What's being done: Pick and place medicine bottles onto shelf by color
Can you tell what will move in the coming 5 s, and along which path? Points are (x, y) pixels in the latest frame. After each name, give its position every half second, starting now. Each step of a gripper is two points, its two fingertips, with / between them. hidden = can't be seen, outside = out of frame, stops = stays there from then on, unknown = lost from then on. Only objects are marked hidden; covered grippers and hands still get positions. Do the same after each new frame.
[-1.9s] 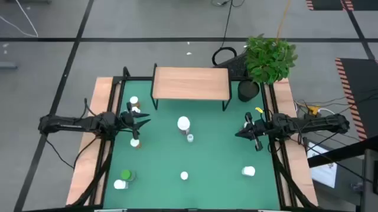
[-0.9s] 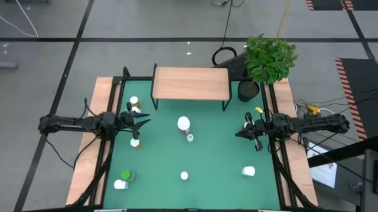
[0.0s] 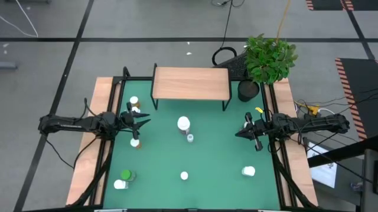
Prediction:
white-capped bottle with orange and green label: (245, 130) (245, 130) (245, 130) (245, 130) (245, 130) (245, 130) (241, 127) (229, 122) (218, 116) (213, 106) (217, 91)
robot's left gripper: (150, 115)/(151, 120) (150, 115)/(151, 120) (150, 115)/(151, 120) (148, 109)/(149, 113) (145, 106)/(146, 110) stops
robot's right gripper: (235, 136)/(235, 136) (235, 136)/(235, 136) (237, 133)/(237, 133) (236, 125)/(236, 124) (239, 116)/(241, 110) (244, 128)/(247, 120) (246, 127)/(252, 117) (248, 130)/(253, 121) (234, 123)/(237, 116) (214, 85)/(215, 76) (225, 66)/(228, 59)

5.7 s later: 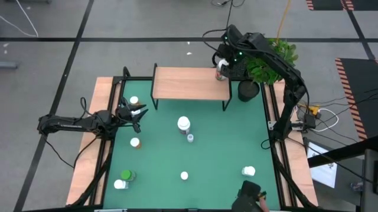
large white bottle with purple label: (184, 125) (184, 125) (184, 125) (184, 125) (183, 125) (183, 125) (184, 125) (194, 116) (218, 89) (220, 79) (220, 78)
robot's right gripper: (222, 69)/(226, 60) (208, 83)/(210, 73) (184, 130)/(184, 119) (179, 129)/(181, 116) (178, 127)/(180, 114) (179, 127)/(182, 115) (181, 125)/(183, 116) (193, 118)/(194, 108) (217, 85)/(222, 77) (219, 76)/(225, 69) (218, 77)/(225, 68)

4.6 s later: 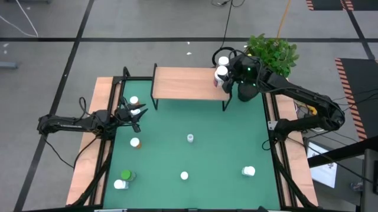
robot's left gripper: (147, 105)/(148, 109) (146, 105)/(148, 109) (146, 105)/(148, 109) (145, 103)/(148, 107) (141, 101)/(146, 108) (139, 100)/(147, 108) (153, 123)/(155, 130) (156, 145)/(157, 153) (148, 152)/(151, 160) (136, 163)/(138, 170) (133, 167)/(135, 175)
robot's right gripper: (219, 77)/(225, 70) (218, 76)/(225, 67) (215, 86)/(220, 73) (208, 104)/(212, 91) (204, 128)/(204, 114) (196, 134)/(198, 121) (195, 147)/(195, 134) (197, 155)/(195, 141) (195, 147)/(194, 133) (194, 140)/(192, 126) (194, 140)/(192, 126)

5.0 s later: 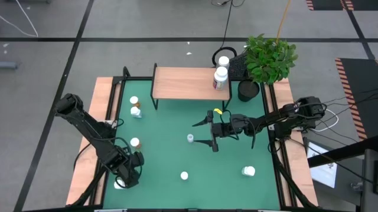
green-capped bottle: hidden (128, 175) hidden hidden hidden hidden hidden (129, 174) (131, 174) (146, 167) (164, 152)
robot's left gripper: (133, 167)/(135, 175) (130, 167)/(134, 176) (135, 167)/(139, 175) (123, 168)/(127, 177) (126, 170)/(130, 178) (130, 170)/(133, 179) (128, 168)/(131, 178) (127, 166)/(130, 180) (130, 169)/(132, 177) (145, 162)/(148, 170) (163, 145)/(166, 154)
robot's right gripper: (194, 140)/(192, 126) (194, 140)/(192, 126) (194, 140)/(192, 127) (194, 140)/(192, 127) (194, 141)/(192, 127) (194, 141)/(192, 127) (194, 141)/(192, 127) (194, 141)/(192, 127) (194, 141)/(192, 127) (188, 149)/(186, 137) (177, 158)/(174, 145)

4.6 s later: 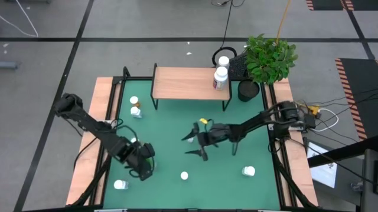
green-capped bottle: (151, 163) (167, 150) (174, 145) (182, 141) (191, 138) (190, 137) (186, 133) (185, 131) (185, 130) (195, 120) (206, 108)
robot's left gripper: (149, 160)/(152, 168) (165, 143)/(168, 152) (173, 140)/(175, 150) (178, 137)/(179, 150) (189, 132)/(190, 148) (194, 135)/(194, 146) (187, 128)/(188, 137) (186, 126)/(188, 135) (186, 126)/(187, 135) (185, 122)/(188, 135) (184, 121)/(188, 134)
robot's right gripper: (184, 153)/(181, 141) (177, 157)/(174, 144) (176, 151)/(174, 140) (183, 144)/(181, 135) (187, 146)/(185, 137) (187, 146)/(185, 137) (194, 137)/(194, 126) (188, 136)/(188, 123) (182, 134)/(182, 124) (189, 126)/(189, 117) (209, 98)/(213, 90)

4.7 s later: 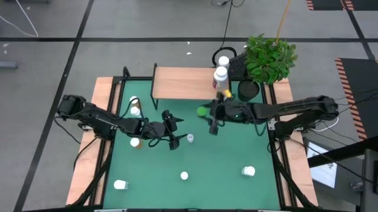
green-capped bottle: (202, 112) (208, 104) (215, 96) (219, 91) stops
robot's left gripper: (184, 121)/(188, 134) (184, 121)/(187, 134) (184, 121)/(187, 134) (184, 121)/(187, 134) (184, 121)/(187, 134) (183, 120)/(187, 133) (183, 119)/(186, 133) (189, 125)/(189, 139) (194, 124)/(192, 139) (194, 121)/(192, 136) (194, 121)/(192, 136)
robot's right gripper: (199, 114)/(201, 106) (212, 93)/(216, 86) (214, 90)/(218, 84) (214, 91)/(220, 82) (213, 91)/(219, 81) (211, 96)/(214, 85) (206, 125)/(206, 113) (217, 157)/(217, 145) (254, 167)/(258, 157) (256, 181)/(260, 172) (247, 175)/(250, 165)

